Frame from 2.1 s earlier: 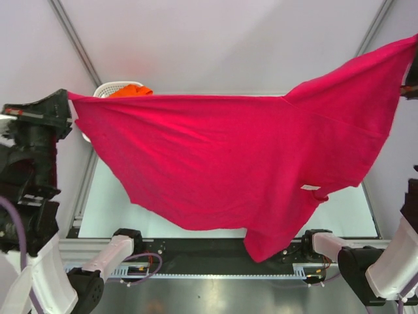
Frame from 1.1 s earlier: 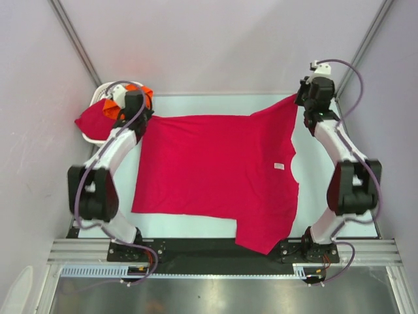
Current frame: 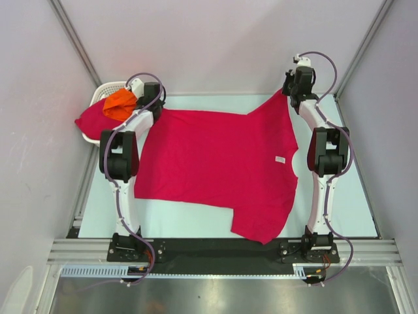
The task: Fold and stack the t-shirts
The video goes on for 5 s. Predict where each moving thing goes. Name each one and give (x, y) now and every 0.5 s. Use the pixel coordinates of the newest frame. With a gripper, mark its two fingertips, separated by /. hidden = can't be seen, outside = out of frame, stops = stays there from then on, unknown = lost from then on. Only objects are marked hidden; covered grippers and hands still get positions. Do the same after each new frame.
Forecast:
robot's left gripper: (155, 104)/(155, 104) (155, 107)/(155, 107) (154, 107)/(154, 107) (156, 109)/(156, 109) (155, 113)/(155, 113) (153, 111)/(153, 111) (150, 111)/(150, 111) stops
robot's right gripper: (284, 86)/(284, 86) (282, 88)/(282, 88) (277, 91)/(277, 91) (277, 92)/(277, 92) (280, 92)/(280, 92) (282, 93)/(282, 93) (286, 90)/(286, 90) (288, 91)/(288, 91) (291, 93)/(291, 93) (291, 93)/(291, 93) (296, 91)/(296, 91)

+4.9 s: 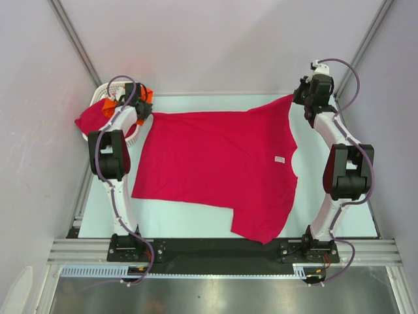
crimson t-shirt: (225, 163) (225, 162) (225, 162) (225, 163) (225, 163) (225, 163) (224, 165) (224, 167) (224, 170) (224, 174) (224, 176)
robot's left gripper: (149, 112)/(149, 112) (148, 112)/(148, 112) (147, 111)/(147, 111) (147, 109)/(147, 109) (147, 109)/(147, 109) (147, 109)/(147, 109) (146, 107)/(146, 107) (146, 115)/(146, 115) (145, 120)/(145, 120) (145, 128)/(145, 128) (146, 135)/(146, 135)
robot's right gripper: (295, 92)/(295, 92) (296, 91)/(296, 91) (296, 90)/(296, 90) (289, 91)/(289, 91) (289, 92)/(289, 92) (289, 92)/(289, 92) (288, 96)/(288, 96) (291, 102)/(291, 102) (294, 108)/(294, 108) (296, 121)/(296, 121) (296, 133)/(296, 133)

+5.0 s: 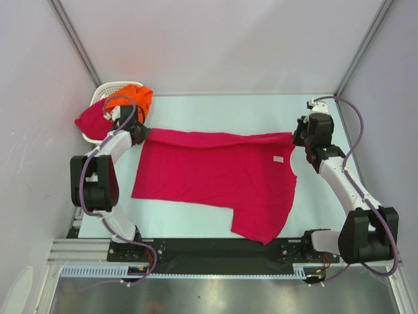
robot's left gripper: (146, 135)/(146, 135) (146, 139)/(146, 139) (146, 142)/(146, 142) (146, 143)/(146, 143) (145, 144)/(145, 144) (143, 145)/(143, 145) (143, 150)/(143, 150) (142, 150)/(142, 150) (141, 147)/(141, 147) (137, 151)/(146, 145) (137, 139)/(154, 127)
robot's right gripper: (296, 133)/(296, 133) (294, 143)/(294, 143) (290, 149)/(290, 149) (287, 151)/(287, 151) (288, 155)/(288, 155) (287, 159)/(287, 159) (282, 167)/(282, 167) (279, 173)/(279, 173) (279, 172)/(279, 172) (269, 179)/(283, 179) (257, 156)/(277, 161)

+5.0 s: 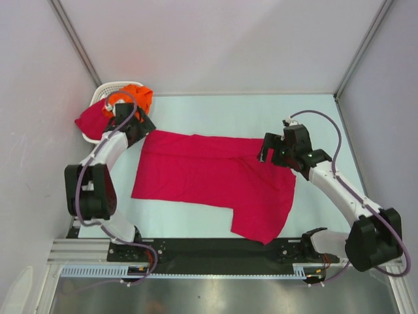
robot's left gripper: (136, 140)/(153, 128) (143, 142)/(161, 131) (144, 145)/(162, 135) (143, 147)/(162, 137) (143, 147)/(161, 137) (142, 146)/(161, 137) (146, 151)/(163, 140) (158, 144)/(175, 134) (158, 144)/(174, 134) (161, 144)/(176, 133) (165, 139)/(177, 126)
robot's right gripper: (258, 157)/(278, 161) (248, 154)/(267, 159) (247, 155)/(265, 159) (246, 158)/(260, 161) (236, 170)/(250, 172) (238, 160)/(257, 163) (275, 134)/(294, 145) (263, 137)/(280, 147) (261, 137)/(277, 147) (263, 130)/(279, 140) (262, 123)/(278, 132)

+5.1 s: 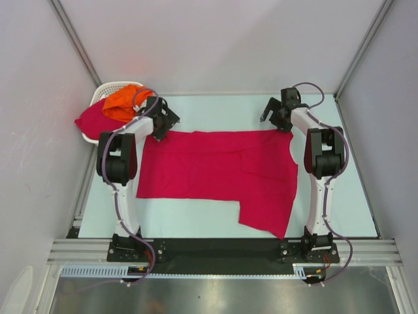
crimson t-shirt: (227, 172) (229, 163) (229, 155) (228, 151) (227, 151) (227, 151) (227, 151) (227, 151) (228, 148) stops
robot's left gripper: (167, 136)/(179, 123) (169, 127)/(180, 114) (171, 117)/(182, 104) (169, 111)/(182, 99) (148, 115)/(166, 104) (153, 133)/(169, 121) (158, 108)/(173, 98) (167, 120)/(178, 107) (171, 113)/(180, 99) (171, 110)/(181, 97) (151, 83)/(166, 69)
robot's right gripper: (262, 121)/(278, 130) (264, 114)/(280, 122) (268, 104)/(283, 113) (267, 93)/(283, 101) (263, 126)/(282, 134) (272, 123)/(288, 135) (271, 109)/(287, 119) (270, 110)/(285, 120) (272, 105)/(287, 114) (275, 99)/(289, 108) (291, 76)/(309, 88)

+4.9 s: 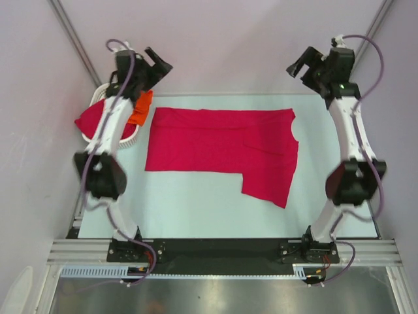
robot's left gripper: (157, 81)/(172, 68) (141, 183)/(152, 169) (138, 177)/(145, 167) (142, 174)/(147, 167) (145, 168)/(145, 167) (145, 168)/(145, 168) (145, 167)/(145, 167) (145, 167)/(145, 167) (145, 167)/(145, 167) (145, 167)/(145, 167) (144, 161)/(144, 161)
robot's right gripper: (288, 70)/(305, 81) (285, 173)/(302, 188) (285, 178)/(299, 192) (285, 178)/(299, 192) (287, 180)/(302, 194) (284, 191)/(298, 204) (280, 201)/(291, 210) (282, 202)/(289, 208) (284, 204)/(285, 205) (285, 199)/(285, 199) (289, 171)/(289, 171)

